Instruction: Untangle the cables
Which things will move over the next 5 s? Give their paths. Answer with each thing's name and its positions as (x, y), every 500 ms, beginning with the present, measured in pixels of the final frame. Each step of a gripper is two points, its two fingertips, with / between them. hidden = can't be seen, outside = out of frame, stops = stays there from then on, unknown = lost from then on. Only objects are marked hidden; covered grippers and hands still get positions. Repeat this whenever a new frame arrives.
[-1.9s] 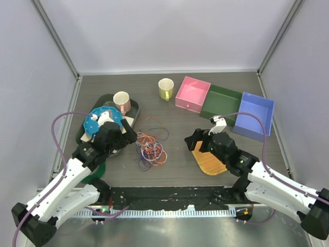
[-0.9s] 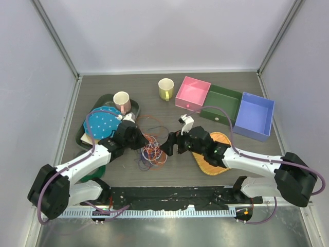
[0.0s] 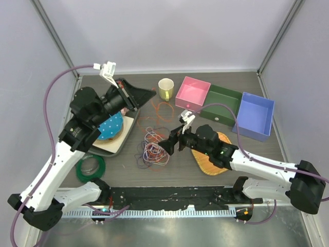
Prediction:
orange cable: (157, 117) (157, 117) (156, 121) (170, 111) (174, 99) (201, 94) (249, 95) (257, 105) (251, 115) (253, 115) (255, 116)
orange cable: (154, 148) (154, 147) (155, 145) (156, 141) stops
orange cable: (154, 151) (154, 151) (155, 149) (158, 145) stops
robot's left gripper: (156, 92)/(156, 92) (155, 86)/(155, 86) (139, 96)/(142, 97) (141, 140)/(155, 142) (144, 138)/(157, 140) (131, 141)/(146, 138) (130, 143)/(146, 139) stops
robot's right gripper: (159, 143)/(170, 132) (156, 133)/(168, 120) (155, 119)/(155, 119) (157, 77)/(157, 77) (164, 62)/(165, 62) (209, 49)/(209, 49) (277, 42)/(277, 42) (274, 80)/(274, 80) (268, 96)/(269, 97) (272, 98)/(273, 99) (256, 95)/(269, 106)

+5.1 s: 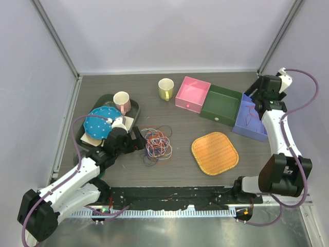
orange cable: (156, 140) (156, 140) (156, 140) (157, 140) (164, 128) (183, 120) (177, 126) (171, 131) (170, 133) (169, 134) (162, 128)
orange cable: (156, 145) (156, 145) (156, 145) (158, 144) (159, 139) (164, 136) (166, 142) stops
white cable: (157, 144) (157, 144) (157, 144) (157, 144) (156, 138) (159, 134) (162, 139) (163, 141) (163, 142) stops
purple cable: (152, 153) (152, 153) (152, 153) (152, 153) (148, 149) (137, 144) (139, 148) (141, 153) stops
black cable: (159, 138) (159, 138) (159, 138) (159, 138) (155, 140) (145, 141) (147, 143) (148, 147) stops
robot's left gripper: (130, 145)/(146, 141) (132, 146)/(147, 142) (138, 151)/(152, 147) (143, 153)/(156, 149) (146, 147)/(147, 147) (118, 142)/(118, 142) (135, 144)/(136, 144) (148, 141)/(160, 144) (160, 129)/(167, 145) (172, 134)/(178, 150) (161, 117)/(162, 117)
robot's right gripper: (250, 92)/(263, 102) (171, 129)/(183, 125) (161, 139)/(167, 136) (165, 134)/(166, 134) (180, 116)/(180, 116) (227, 106)/(227, 106) (200, 111)/(200, 111) (178, 123)/(178, 122) (177, 125)/(177, 124) (178, 123)/(178, 123) (182, 122)/(193, 117)

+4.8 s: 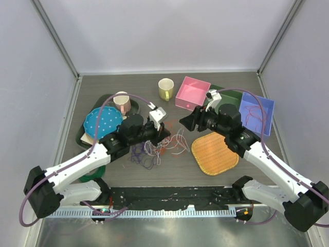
orange cable: (168, 135) (152, 116) (155, 118) (158, 120) (160, 121) (178, 98) (197, 73) (231, 61) (252, 86) (254, 101) (254, 107)
robot's left gripper: (170, 133)/(170, 133) (159, 98)/(159, 99) (166, 104)/(166, 104) (167, 108)/(167, 109) (168, 113)/(168, 113) (149, 118)/(163, 127) (141, 137)/(158, 139) (145, 145)/(162, 146) (148, 146)/(165, 147) (149, 146)/(166, 147) (153, 147)/(162, 147)
robot's right gripper: (180, 121)/(189, 118) (175, 134)/(182, 121) (158, 129)/(164, 114) (163, 134)/(170, 117) (146, 122)/(153, 110) (150, 106)/(150, 106) (185, 55)/(185, 55) (249, 42)/(249, 42) (273, 74)/(273, 74) (273, 94)/(274, 94) (258, 96)/(271, 105)

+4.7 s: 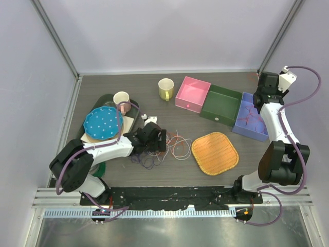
orange cable: (254, 104) (254, 109) (255, 113) (255, 116) stops
orange cable: (169, 144) (167, 144) (165, 144) (164, 144) (164, 144) (164, 144) (164, 144) (164, 144) (163, 144) (163, 144) (165, 138)
white cable: (167, 145) (167, 145) (168, 144) (168, 144) (168, 144) (168, 144) (168, 144) (167, 143) (166, 143) (165, 142) (165, 139)
purple cable: (145, 156) (146, 156) (147, 157) (147, 157) (147, 157) (147, 157) (147, 157) (147, 157) (146, 158) (147, 159) (151, 160)
robot's left gripper: (149, 146)/(165, 147) (158, 148)/(159, 148) (157, 144)/(158, 144) (156, 146)/(157, 146) (157, 145)/(157, 145) (157, 145)/(158, 145) (158, 145)/(158, 145) (157, 146)/(157, 146) (157, 146)/(157, 146) (157, 146)/(157, 146) (148, 146)/(163, 143)
robot's right gripper: (266, 96)/(274, 102) (254, 89)/(268, 98) (228, 93)/(243, 98) (235, 103)/(245, 105) (244, 103)/(244, 103) (251, 106)/(260, 110) (203, 101)/(220, 100) (171, 144)/(180, 140) (170, 145)/(175, 144) (166, 144)/(166, 144) (170, 133)/(170, 133)

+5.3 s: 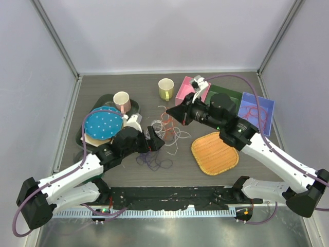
orange cable: (167, 126) (167, 131) (166, 137) (174, 134) (193, 120) (234, 125) (215, 115) (219, 105) (239, 100) (248, 103) (254, 112)
white cable: (166, 132) (166, 135) (166, 139) (163, 139) (158, 131) (156, 132) stops
robot's left gripper: (149, 143)/(164, 142) (149, 144)/(164, 146) (154, 134)/(165, 148) (159, 136)/(159, 137) (135, 130)/(135, 130) (131, 135)/(132, 135) (133, 137)/(148, 136) (134, 135)/(149, 134) (134, 137)/(149, 135) stops
robot's right gripper: (167, 111)/(167, 111) (164, 116)/(165, 116) (165, 124)/(165, 124) (166, 126)/(166, 126) (205, 101)/(205, 101) (255, 102)/(255, 102) (219, 96)/(219, 96) (229, 69)/(229, 69) (265, 44)/(266, 44) (285, 33)/(285, 33) (276, 73)/(276, 73)

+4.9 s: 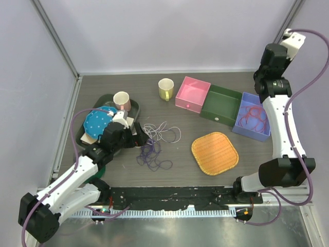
orange cable: (254, 110) (254, 118) (254, 123) (254, 123) (255, 123) (255, 123) (255, 123) (255, 123) hidden hidden hidden
white cable: (157, 134) (157, 134) (157, 134) (157, 134) (157, 134) (155, 134) (151, 134) (158, 132) (159, 134) (155, 139) (152, 141)
purple cable: (152, 154) (152, 154) (152, 154) (152, 154) (152, 154) (152, 154) (152, 154) (149, 152) (144, 150) (138, 151) (134, 152)
black cable: (156, 140) (156, 140) (156, 140) (156, 140) (156, 140) (156, 140) (154, 142) (158, 139) (166, 136) (168, 134) (165, 133)
robot's left gripper: (132, 138)/(148, 136) (131, 138)/(147, 136) (130, 139)/(146, 136) (129, 140)/(145, 137) (129, 142)/(146, 139) (131, 146)/(147, 141) (136, 157)/(144, 154) (128, 154)/(129, 153) (109, 149)/(109, 149) (96, 149)/(96, 149) (80, 138)/(80, 138)
robot's right gripper: (279, 64)/(279, 64) (267, 99)/(267, 99) (255, 112)/(255, 112) (247, 103)/(260, 112) (189, 110)/(204, 106) (155, 154)/(166, 145) (155, 145)/(164, 142) (172, 134)/(172, 134) (227, 116)/(227, 116) (250, 105)/(250, 105) (263, 100)/(263, 100)

